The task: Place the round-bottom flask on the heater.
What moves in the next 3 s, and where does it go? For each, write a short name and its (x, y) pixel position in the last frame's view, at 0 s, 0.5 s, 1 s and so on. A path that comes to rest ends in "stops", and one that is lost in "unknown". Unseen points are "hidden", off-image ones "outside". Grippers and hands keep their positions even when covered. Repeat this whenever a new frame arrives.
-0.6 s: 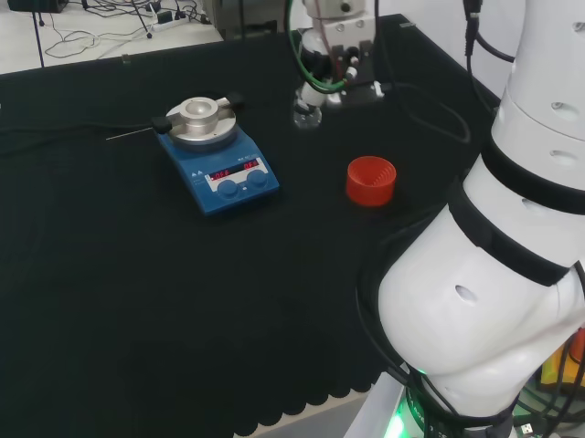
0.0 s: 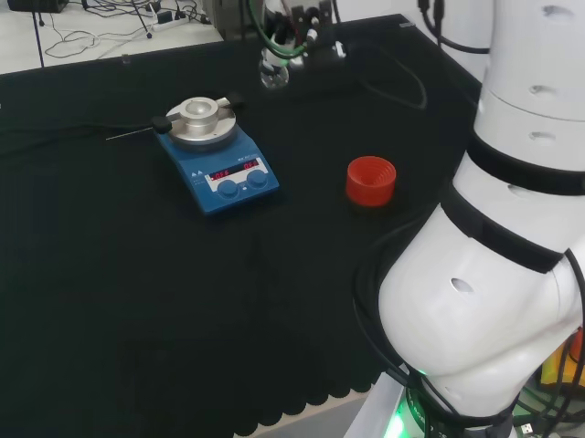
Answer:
round-bottom glass flask: (274, 70) (247, 62) (228, 68) (212, 77) (198, 87) (198, 96) (198, 99)
robot's hand: (277, 61) (249, 48) (225, 60) (207, 68) (199, 79) (200, 87) (200, 91)

